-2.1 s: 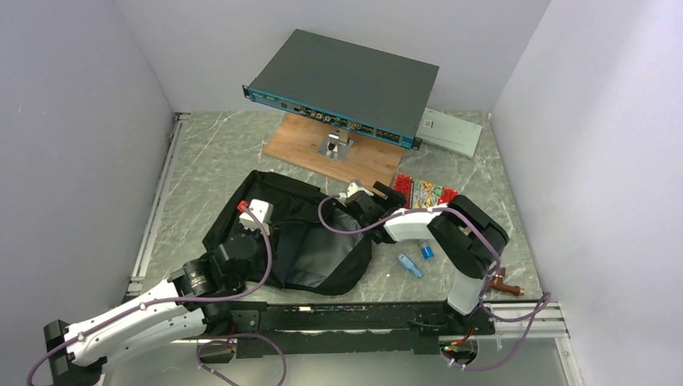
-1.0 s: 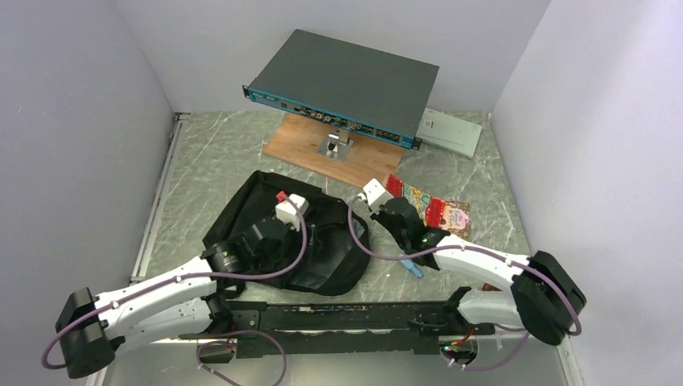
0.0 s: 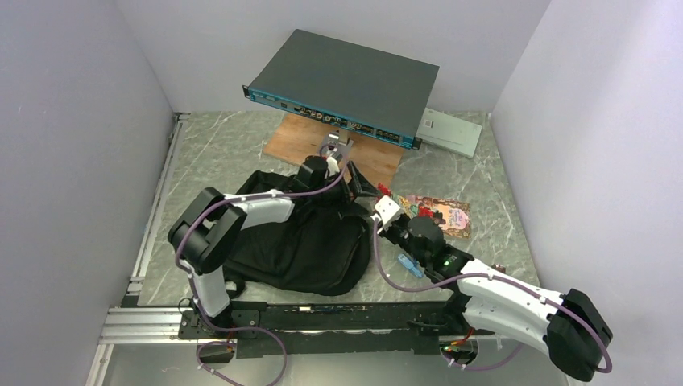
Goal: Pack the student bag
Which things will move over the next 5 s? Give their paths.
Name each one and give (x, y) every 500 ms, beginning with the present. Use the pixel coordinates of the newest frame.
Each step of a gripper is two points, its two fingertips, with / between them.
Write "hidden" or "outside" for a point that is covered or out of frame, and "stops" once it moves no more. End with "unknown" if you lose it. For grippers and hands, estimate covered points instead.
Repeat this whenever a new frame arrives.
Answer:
red illustrated book: (404, 209) (397, 210) (386, 210) (361, 202) (344, 201) (348, 208) (368, 203) (404, 192) (411, 210) (391, 222) (349, 238)
left gripper: (353, 163)/(377, 193) (356, 179)/(371, 202) (355, 194)/(364, 209) (340, 203)/(345, 208) (322, 205)/(325, 209) (322, 211)/(325, 215) (326, 214)/(332, 223) (340, 219)/(346, 233) (365, 225)/(363, 235) (350, 214)/(351, 222) (324, 204)/(327, 210)
right gripper: (371, 216)/(378, 209) (365, 225)/(372, 215) (363, 229)/(369, 220) (370, 219)/(375, 217) (362, 219)/(365, 223) (369, 220)/(372, 225) (382, 212)/(386, 217) (408, 204)/(412, 209) (415, 218)/(418, 223) (397, 227)/(400, 231) (360, 238)/(363, 242)

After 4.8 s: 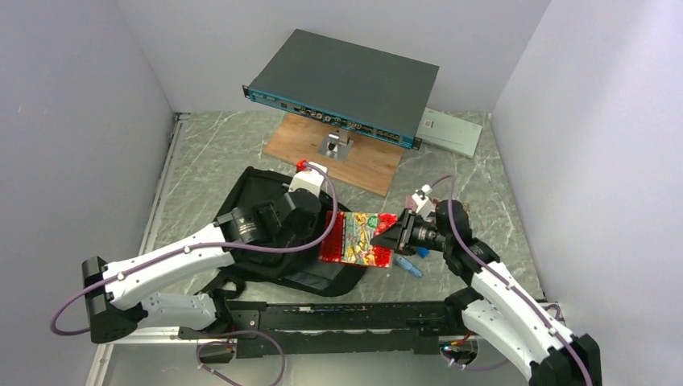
red illustrated book: (359, 239) (329, 235) (305, 231) (305, 238) hidden hidden hidden hidden hidden hidden hidden
left gripper: (323, 205)/(327, 211) (324, 202)/(328, 208) (324, 202)/(328, 208) (325, 202)/(329, 208) (326, 202)/(329, 208) (324, 202)/(327, 209) (323, 203)/(326, 210) (327, 212)/(330, 218) (337, 216)/(339, 225) (353, 220)/(349, 249) (384, 206)/(381, 233)
right gripper: (370, 240)/(374, 243) (339, 235)/(342, 239) (324, 234)/(326, 239) (325, 237)/(329, 243) (319, 225)/(321, 233) (319, 226)/(321, 233) (320, 223)/(322, 231) (359, 218)/(360, 231) (415, 202)/(422, 217) (458, 194)/(471, 212) (445, 199)/(460, 217)

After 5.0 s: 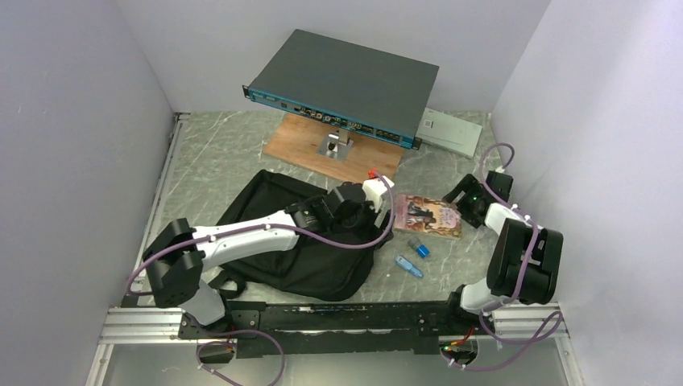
pink and brown book: (428, 215) (419, 219) (413, 220) (412, 220) (412, 219) (411, 217) (414, 211) (415, 206) (402, 215) (380, 219) (348, 238)
left gripper: (386, 205)/(384, 231) (418, 211)/(409, 237) (422, 202)/(428, 235) (429, 204)/(431, 229) (430, 214)/(432, 225) (428, 212)/(431, 221) (417, 205)/(419, 217) (390, 210)/(390, 227) (370, 228)/(367, 243) (349, 210)/(350, 218) (327, 196)/(330, 203)
right gripper: (444, 199)/(459, 218) (431, 200)/(447, 219) (431, 202)/(447, 221) (431, 196)/(449, 216) (437, 193)/(455, 215) (437, 200)/(450, 220) (433, 203)/(439, 213) (425, 205)/(429, 210) (413, 214)/(417, 219) (395, 217)/(398, 222) (367, 232)/(370, 236)

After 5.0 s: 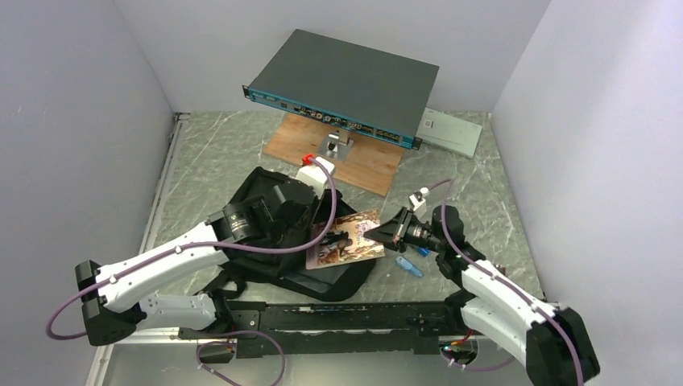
pink and brown book: (345, 240) (312, 226) (294, 232) (291, 234) hidden hidden hidden hidden hidden hidden hidden
left gripper: (326, 195)/(329, 202) (326, 196)/(329, 203) (319, 198)/(322, 205) (319, 198)/(322, 205) (321, 198)/(324, 205) (323, 199)/(326, 206) (342, 210)/(342, 220) (351, 219)/(347, 242) (351, 225)/(346, 254) stops
right gripper: (364, 234)/(367, 238) (334, 224)/(336, 229) (321, 225)/(324, 231) (322, 231)/(324, 238) (320, 222)/(322, 230) (337, 227)/(341, 241) (420, 197)/(433, 213) (441, 150)/(454, 165) (447, 117)/(459, 133) (460, 115)/(472, 131) (445, 140)/(459, 156)

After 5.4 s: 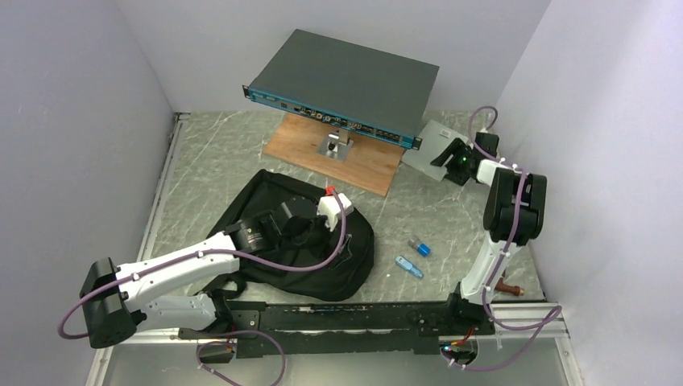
pale green notebook: (435, 150) (436, 153) (437, 154) (436, 163) (435, 170) (436, 171) (437, 175) (426, 189) (422, 193) (422, 190) (422, 185)
left gripper: (346, 226)/(347, 256) (344, 229)/(346, 258) (345, 229)/(347, 259) (346, 228)/(349, 259) (349, 226)/(351, 256) (348, 229)/(352, 257) (348, 232)/(352, 261) (359, 221)/(360, 250) (380, 210)/(382, 236) (409, 200)/(417, 222) (423, 191)/(432, 204)
right gripper: (431, 163)/(447, 178) (442, 154)/(458, 170) (450, 135)/(465, 151) (449, 138)/(463, 153) (435, 160)/(450, 177) (439, 151)/(455, 167) (450, 154)/(466, 169) (443, 184)/(459, 198) (441, 193)/(457, 209) (442, 186)/(459, 202) (441, 176)/(459, 194)

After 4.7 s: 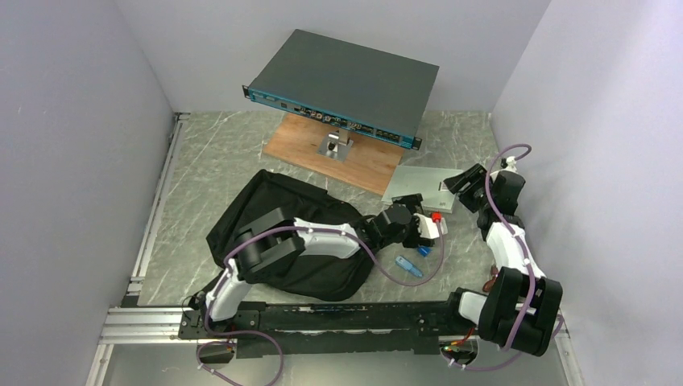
pale green notebook: (423, 189) (421, 184) (417, 185) (417, 185) (421, 187) (427, 199) (419, 215) (407, 223) (385, 224) (350, 231) (329, 232)
left gripper: (420, 196)/(431, 215) (425, 188)/(432, 198) (424, 187)/(431, 197) (422, 188)/(429, 198) (412, 182)/(428, 203) (394, 183)/(417, 220) (385, 213)/(389, 237) (366, 222)/(363, 235) (338, 208)/(341, 215) (326, 200)/(329, 207) (327, 198)/(330, 205)
right gripper: (443, 182)/(460, 199) (440, 172)/(458, 191) (433, 169)/(454, 188) (435, 174)/(454, 191) (432, 181)/(445, 195) (437, 193)/(443, 200) (430, 210)/(435, 216) (417, 217)/(422, 222) (396, 218)/(400, 222) (365, 225)/(369, 229) (346, 226)/(349, 231)

